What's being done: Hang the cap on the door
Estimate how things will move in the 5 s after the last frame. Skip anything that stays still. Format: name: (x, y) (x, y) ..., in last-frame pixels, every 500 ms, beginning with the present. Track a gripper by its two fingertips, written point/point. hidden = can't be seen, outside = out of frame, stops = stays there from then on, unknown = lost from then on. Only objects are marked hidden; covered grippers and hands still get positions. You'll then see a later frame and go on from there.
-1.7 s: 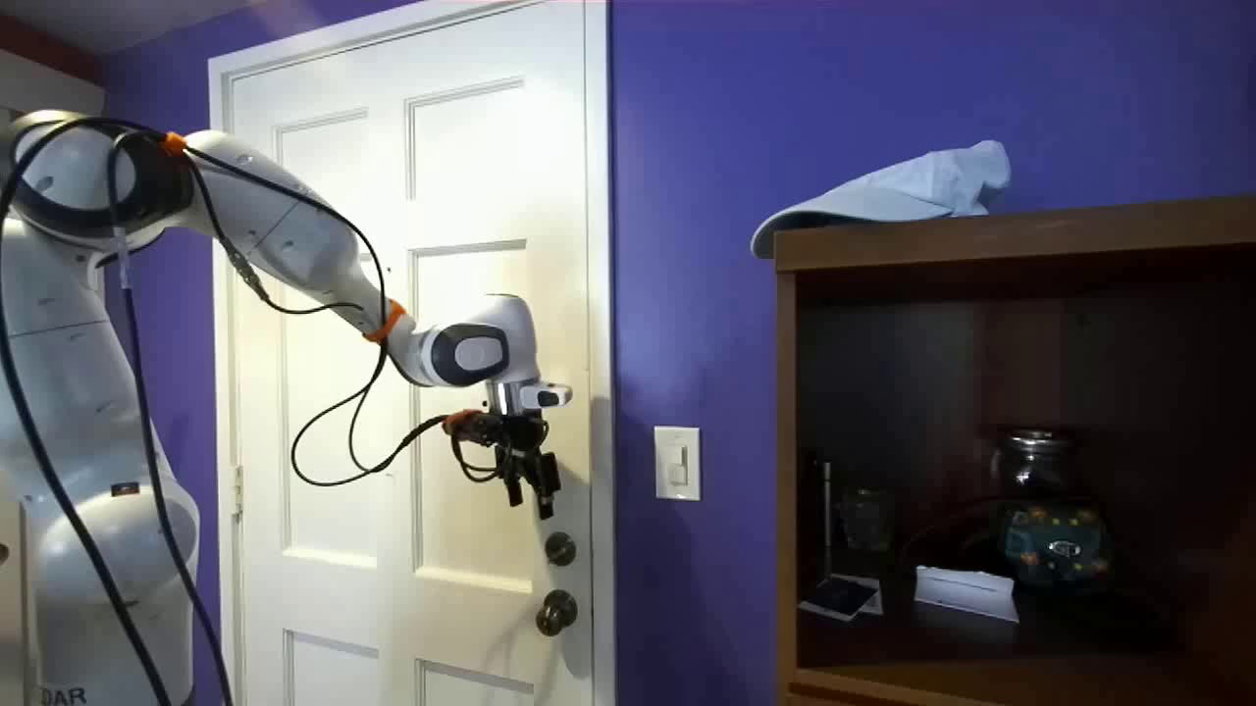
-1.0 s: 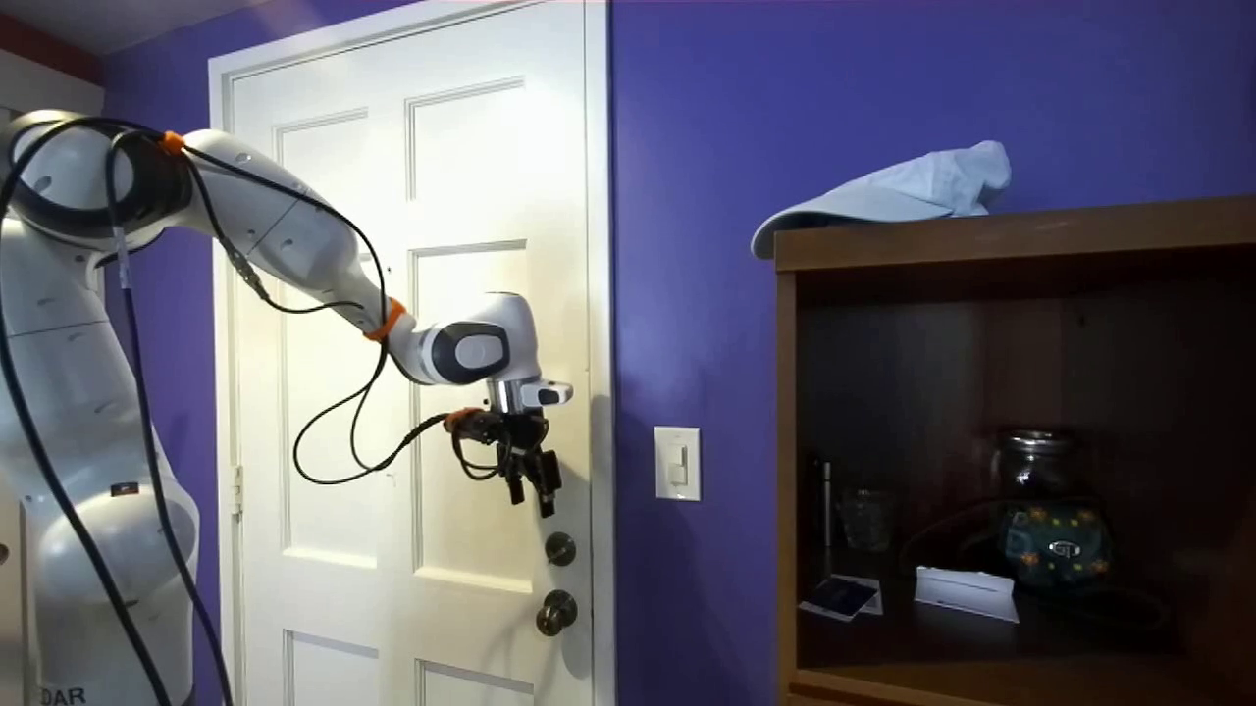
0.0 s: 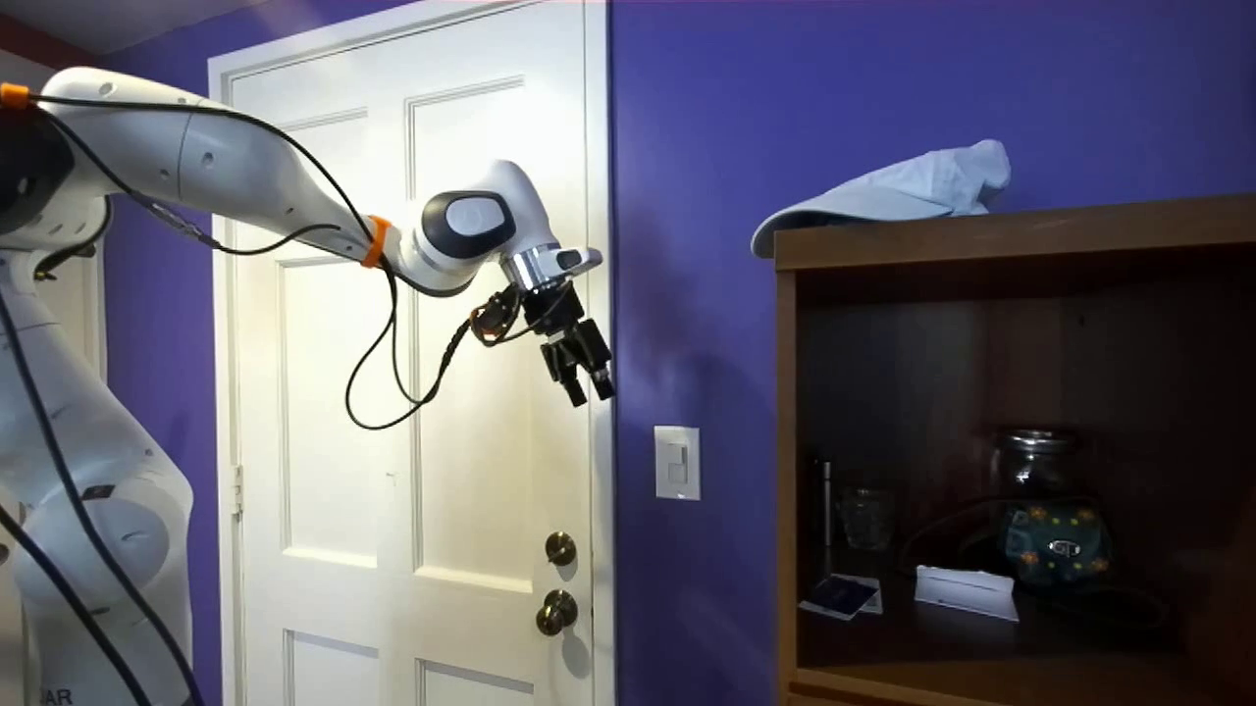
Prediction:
gripper: (608, 397)/(583, 404) (623, 373)/(598, 382) (637, 338)/(613, 351) (682, 239)/(657, 268) (753, 176)/(713, 222) (773, 168)/(730, 215) (798, 172)/(754, 213) (838, 131)/(785, 176) (888, 150)/(829, 185) (919, 158)/(857, 190) (908, 196)/(873, 209)

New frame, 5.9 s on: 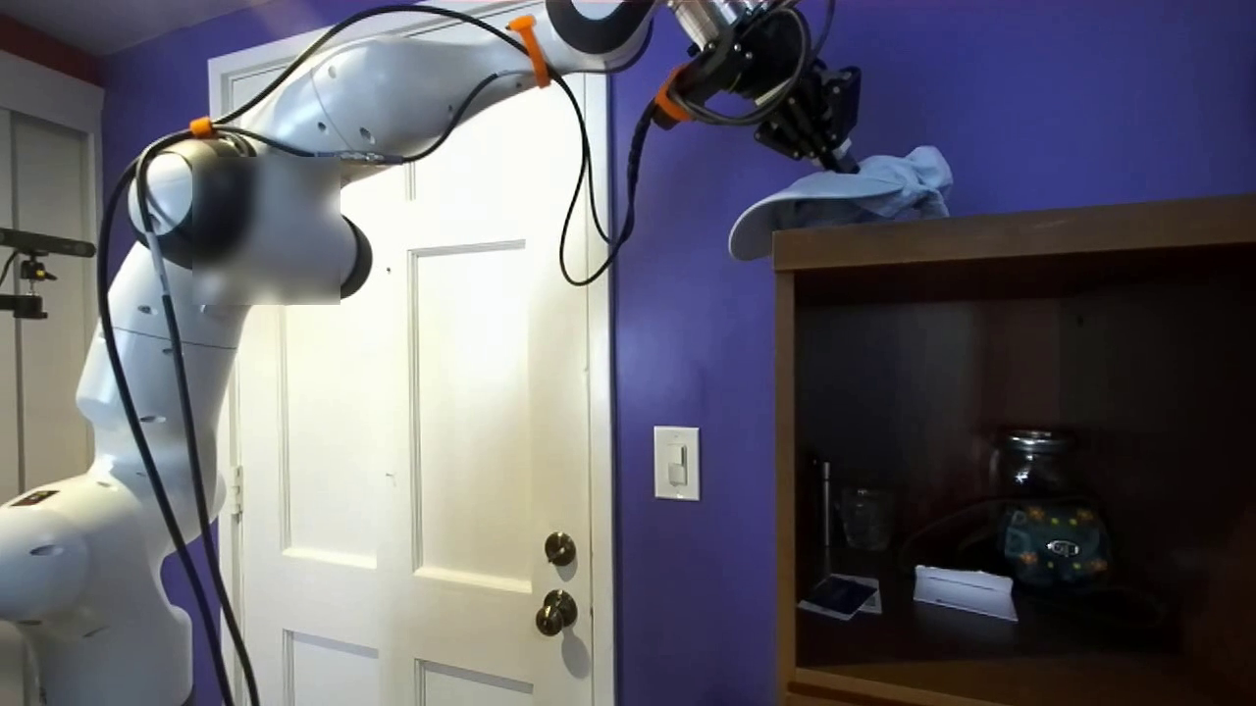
light blue baseball cap: (848, 198) (779, 194) (695, 219) (606, 257) (552, 300) (514, 332) (485, 358) (469, 371) (427, 386) (385, 412) (370, 427)
gripper: (848, 177)/(846, 178) (785, 162)/(783, 162) (703, 184)/(701, 184) (624, 220)/(622, 220) (571, 269)/(569, 269) (520, 314)/(519, 313) (496, 337)/(495, 336) (493, 339)/(492, 339) (450, 360)/(449, 359) (400, 389)/(399, 388) (385, 410)/(384, 409)

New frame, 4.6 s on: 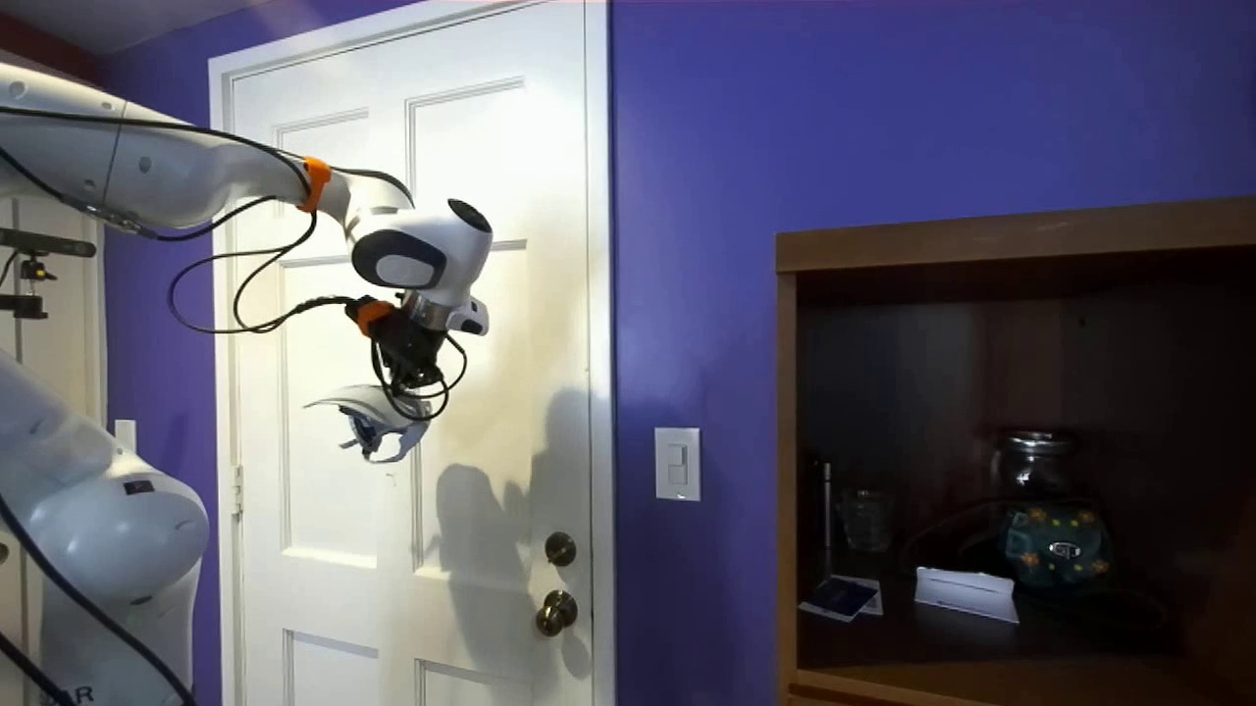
light blue baseball cap: (377, 418) (368, 429) (368, 437) (374, 444) (378, 451) (380, 461) (387, 467) (395, 473) (399, 486) (403, 501) (408, 516)
gripper: (396, 395)/(395, 394) (381, 412)/(379, 411) (377, 422)/(375, 421) (373, 422)/(371, 421) (372, 426)/(371, 425) (374, 437)/(372, 436) (380, 442)/(379, 441) (396, 441)/(395, 441) (401, 463)/(399, 463) (415, 484)/(413, 484) (417, 499)/(415, 499)

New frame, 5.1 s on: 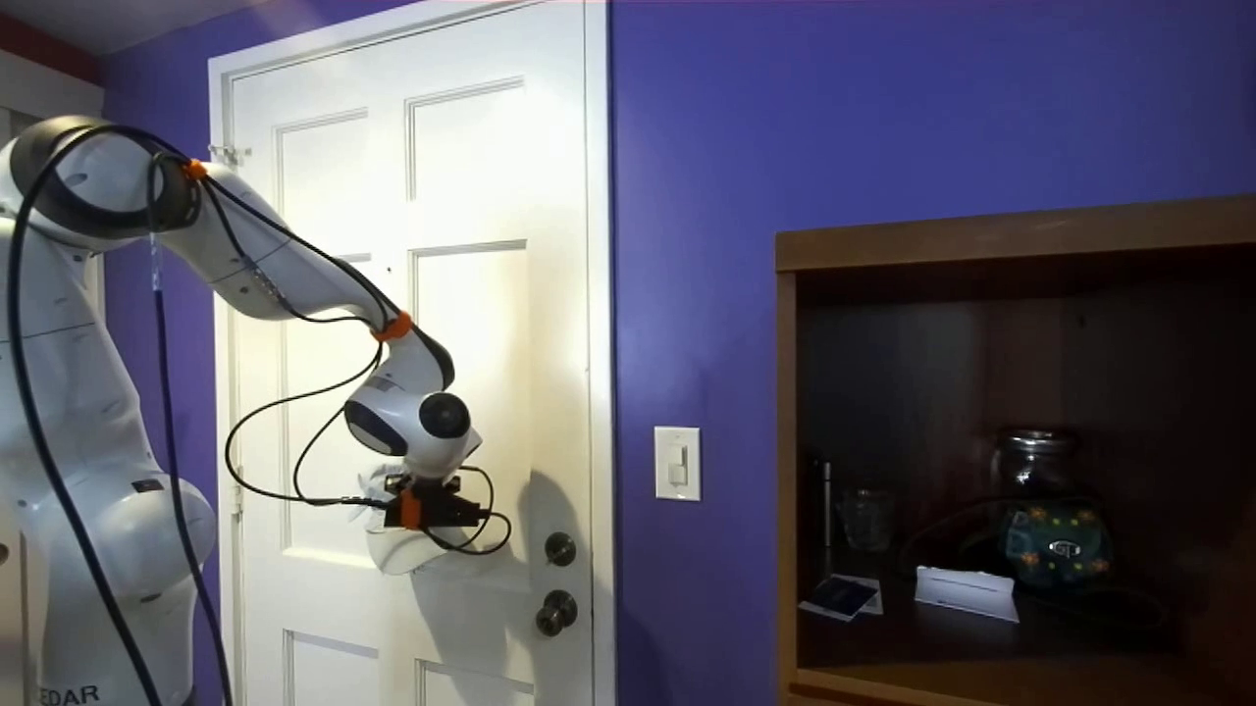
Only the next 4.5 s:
light blue baseball cap: (408, 518) (411, 525) (413, 531) (414, 535) (385, 539) (394, 549) stops
gripper: (417, 500)/(416, 500) (418, 510)/(416, 510) (418, 517)/(417, 517) (420, 521)/(418, 521) (432, 519)/(411, 518) (446, 515)/(402, 510) (442, 503)/(397, 491) (423, 482)/(378, 463) (420, 456)/(374, 434) (425, 421)/(376, 398)

